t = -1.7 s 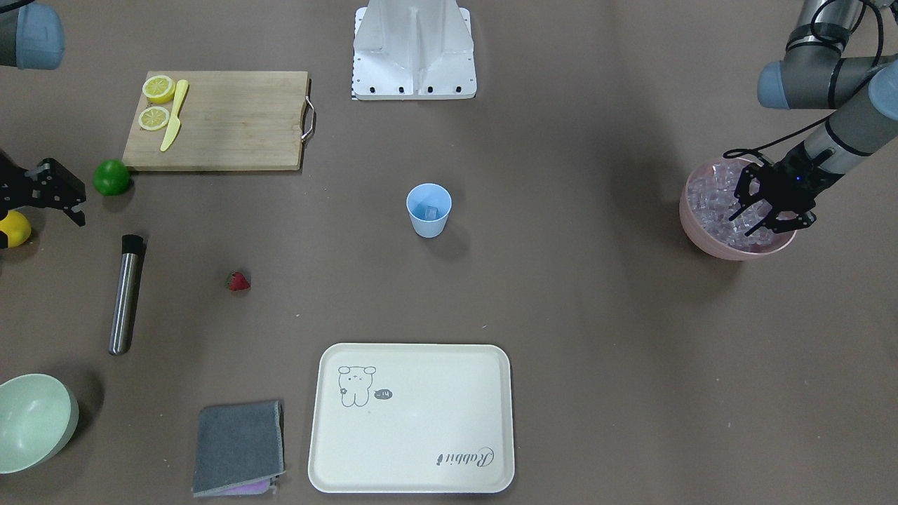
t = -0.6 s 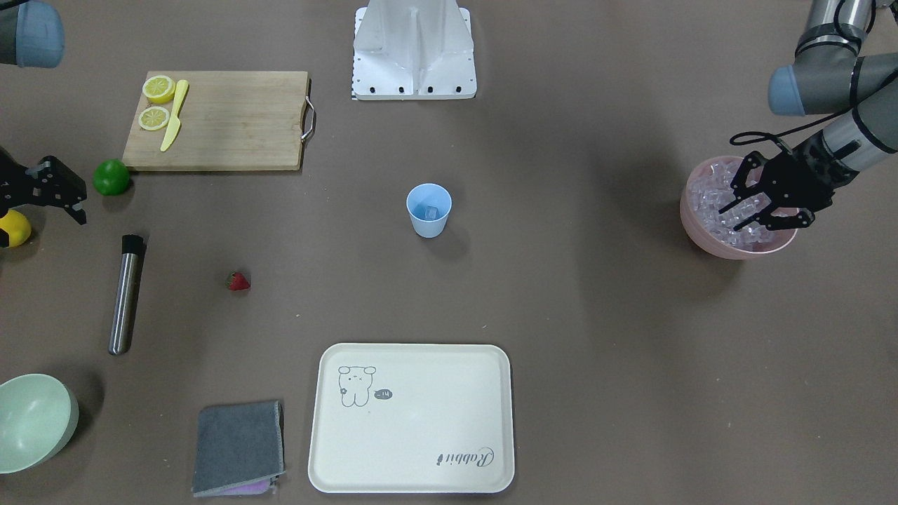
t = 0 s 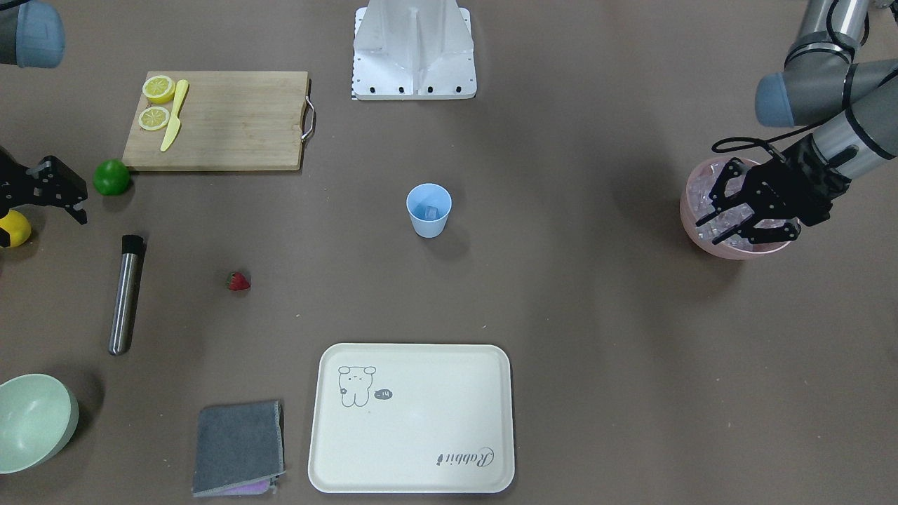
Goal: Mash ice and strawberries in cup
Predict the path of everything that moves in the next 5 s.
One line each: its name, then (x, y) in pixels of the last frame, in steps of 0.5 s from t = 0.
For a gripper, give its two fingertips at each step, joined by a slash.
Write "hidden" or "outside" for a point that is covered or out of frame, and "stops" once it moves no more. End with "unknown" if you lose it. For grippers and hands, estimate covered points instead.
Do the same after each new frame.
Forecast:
clear ice cube: (706, 231) (605, 222) (507, 212) (449, 198) (437, 196) (431, 195) (429, 205) (429, 213) stops
robot's left gripper: (696, 241)/(683, 226) (604, 232)/(590, 217) (508, 220)/(495, 206) (455, 208)/(442, 195) (441, 203)/(428, 191) (437, 204)/(424, 192) (444, 210)/(415, 180) (477, 225)/(438, 189) (572, 262)/(530, 226) (695, 286)/(646, 251) (848, 280)/(791, 245)
robot's right gripper: (84, 224)/(13, 246) (85, 225)/(14, 247) (84, 226)/(13, 248) (84, 225)/(13, 248) (84, 224)/(13, 246) (84, 223)/(13, 245) (83, 223)/(12, 245) (85, 221)/(15, 244) (96, 220)/(26, 244) (132, 222)/(66, 249) (166, 224)/(101, 254)

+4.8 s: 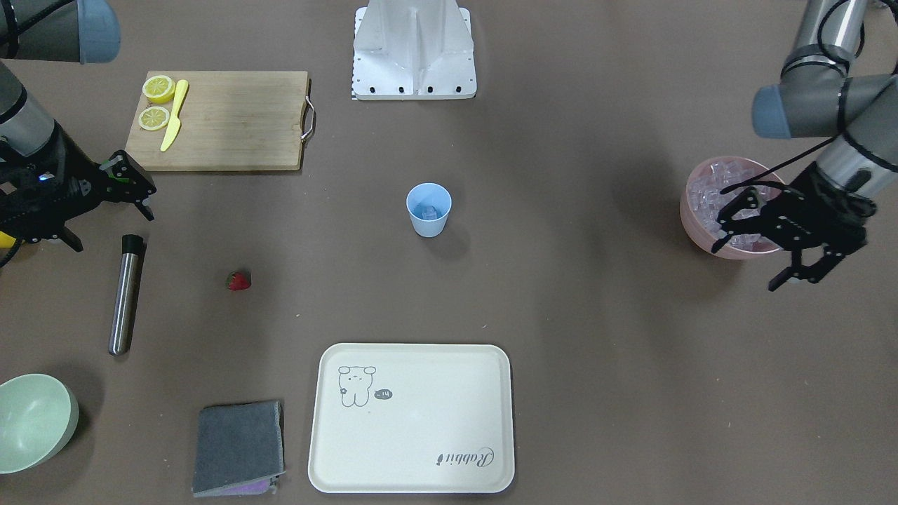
red strawberry: (239, 282) (239, 282) (239, 282) (239, 282) (239, 282) (239, 282) (239, 282) (241, 282) (242, 283) (244, 285) (281, 263)
robot's left gripper: (802, 284)/(748, 250) outside/(866, 237) outside outside outside outside outside outside outside outside outside
robot's right gripper: (158, 222)/(93, 252) (175, 233)/(110, 263) (205, 274)/(142, 302) (225, 288)/(166, 309) (243, 284)/(188, 299) (259, 279)/(207, 289) (258, 279)/(217, 288) (256, 280)/(222, 287) (249, 284)/(229, 289) (253, 287)/(232, 292) (293, 267)/(272, 276)

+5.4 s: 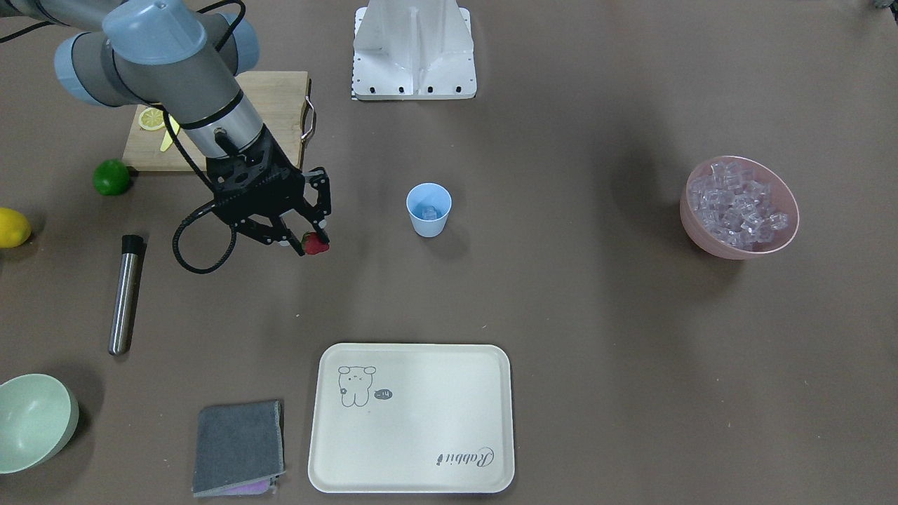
red strawberry: (314, 244) (353, 223) (392, 202) (415, 193) (423, 193) (424, 200) (424, 208) stops
robot's right gripper: (331, 242)/(311, 253) (380, 217)/(361, 229) (411, 198)/(394, 209) (428, 190)/(412, 201) (431, 193)/(415, 204) (445, 183)/(414, 207) (430, 188)/(389, 221) (330, 236)/(279, 268) (194, 274)/(133, 303) (137, 290)/(72, 308) (107, 297)/(44, 306)

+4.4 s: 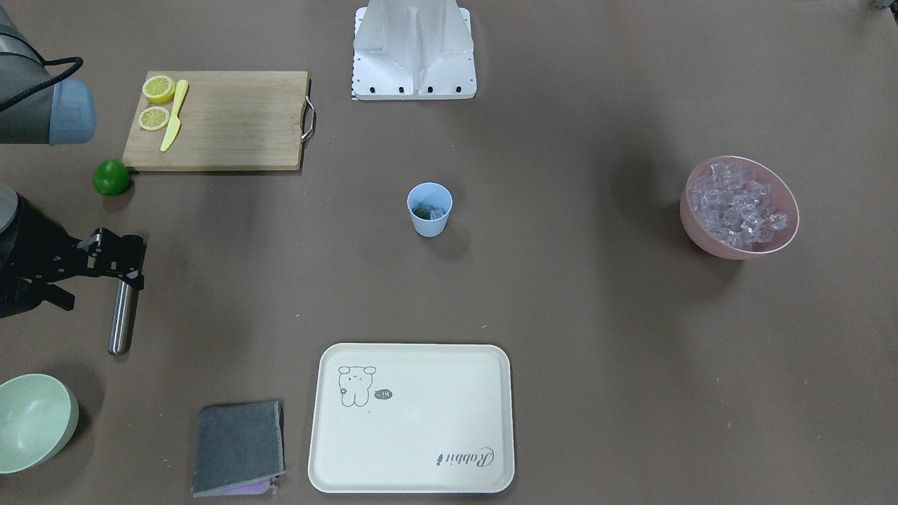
steel muddler with black tip: (126, 295) (126, 295) (126, 295) (126, 295) (126, 295) (126, 295) (124, 296) (114, 301) (103, 306) (102, 302) (115, 288)
robot's right gripper: (144, 289)/(80, 308) (108, 295)/(44, 305) (118, 306)/(57, 312) (143, 310)/(84, 316) (146, 318)/(89, 324) (145, 318)/(94, 324) (146, 316)/(93, 322) (141, 317)/(99, 322) (125, 324)/(108, 326) (100, 340)/(82, 342) (119, 327)/(98, 332)

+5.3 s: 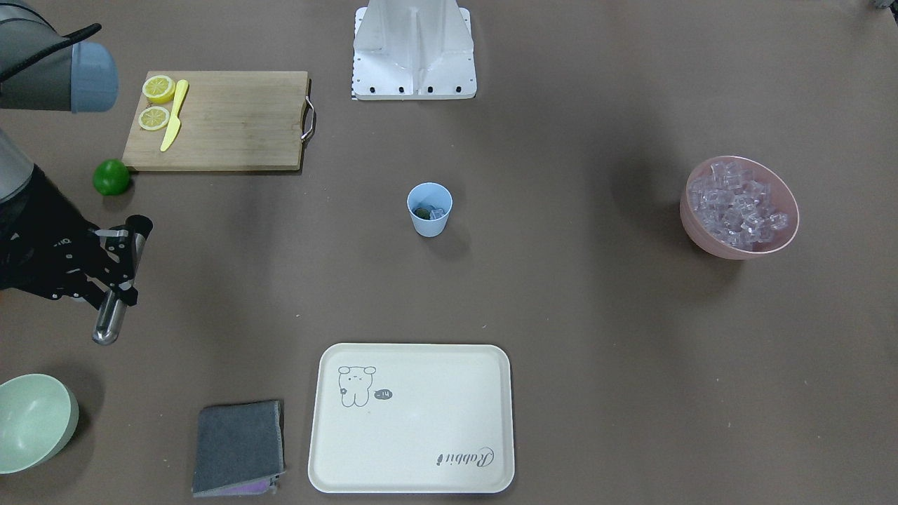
steel muddler with black tip: (122, 281) (166, 266) (210, 252) (254, 238) (319, 215) (357, 197) (375, 184) (394, 171) (408, 171) (421, 173) (430, 177)
robot's right gripper: (136, 306)/(113, 313) (157, 291)/(134, 300) (200, 286)/(176, 297) (265, 251)/(242, 265) (333, 222)/(310, 235) (388, 185)/(367, 197) (401, 167)/(382, 177) (409, 166)/(390, 174) (434, 156)/(415, 164) (442, 171)/(424, 179) (445, 173)/(428, 181)

